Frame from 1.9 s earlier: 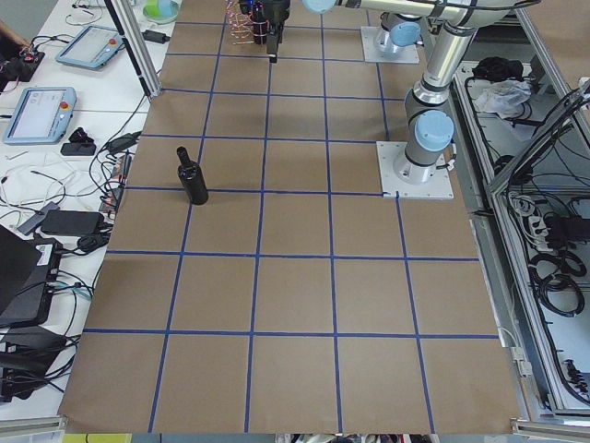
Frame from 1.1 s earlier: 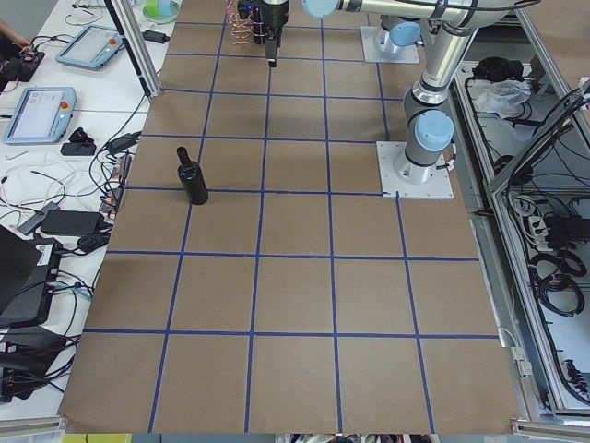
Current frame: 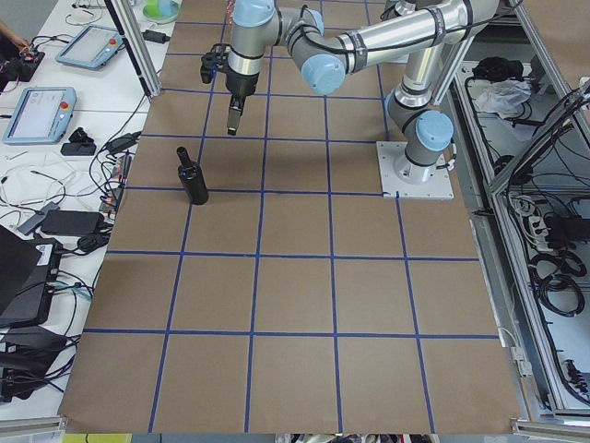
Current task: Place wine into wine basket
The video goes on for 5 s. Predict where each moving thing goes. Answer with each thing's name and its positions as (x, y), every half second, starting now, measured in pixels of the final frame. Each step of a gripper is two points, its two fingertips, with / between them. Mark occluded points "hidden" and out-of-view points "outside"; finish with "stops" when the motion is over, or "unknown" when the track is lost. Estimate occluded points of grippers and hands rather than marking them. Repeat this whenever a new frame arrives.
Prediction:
dark wine bottle: (192, 179) (192, 179) (192, 179) (192, 179) (192, 179) (192, 179) (192, 179) (192, 179) (193, 177) (196, 174) (204, 161)
robot's left gripper: (232, 135)/(236, 114) (221, 154)/(222, 132) (203, 161)/(206, 138) (198, 166)/(201, 143) (186, 167)/(191, 145) (176, 165)/(181, 142) (178, 165)/(183, 143) (180, 163)/(184, 149) (177, 160)/(181, 149) (179, 159)/(181, 150) (188, 138)/(190, 131)

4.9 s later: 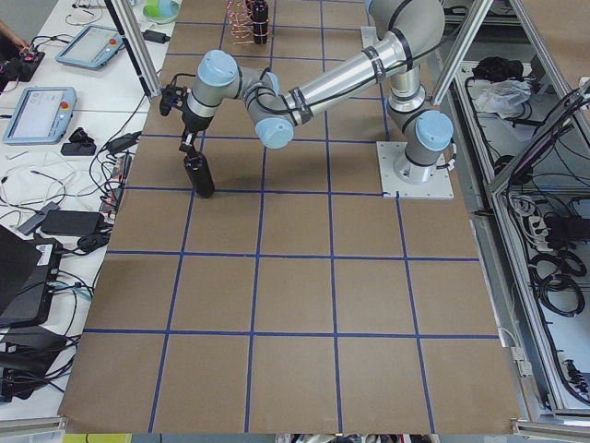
dark wine bottle: (198, 172) (220, 135) (241, 98) (260, 79) (266, 74) (269, 72) (268, 74) (267, 75) stops
robot's left gripper: (183, 149)/(185, 141) (202, 105)/(205, 99) (233, 69)/(235, 63) (255, 47)/(256, 40) (260, 45)/(261, 39) (264, 48)/(265, 42) (263, 51)/(264, 45) stops

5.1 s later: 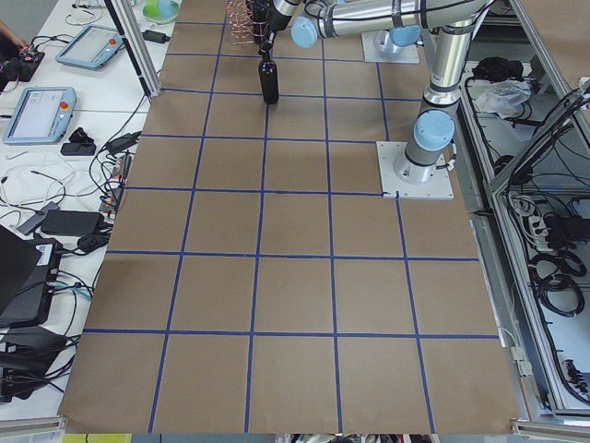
robot's left gripper: (261, 55)/(262, 50) (262, 56)/(263, 51) (262, 57)/(263, 48) (262, 54)/(265, 38) (265, 40)/(266, 23) (265, 49)/(265, 29) (274, 60)/(274, 41) (275, 65)/(276, 47) stops
robot's right gripper: outside outside outside outside outside outside outside (269, 23)/(270, 9) (272, 43)/(273, 29) (268, 54)/(269, 39) (270, 60)/(271, 46)

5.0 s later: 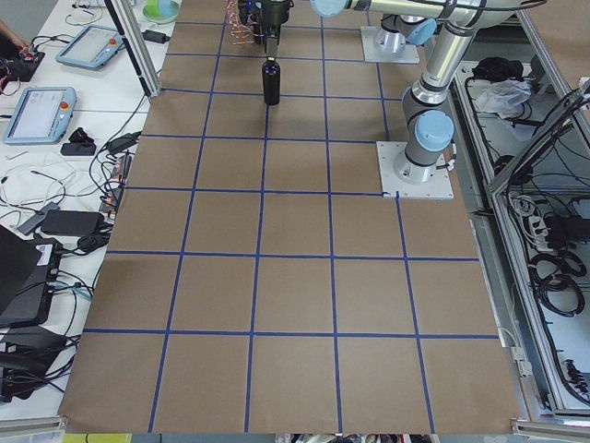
robot's right gripper: (270, 60)/(271, 46) (271, 61)/(272, 49) (271, 62)/(271, 51) (272, 61)/(272, 56) (272, 61)/(273, 56) (270, 36)/(270, 31) outside outside outside outside outside

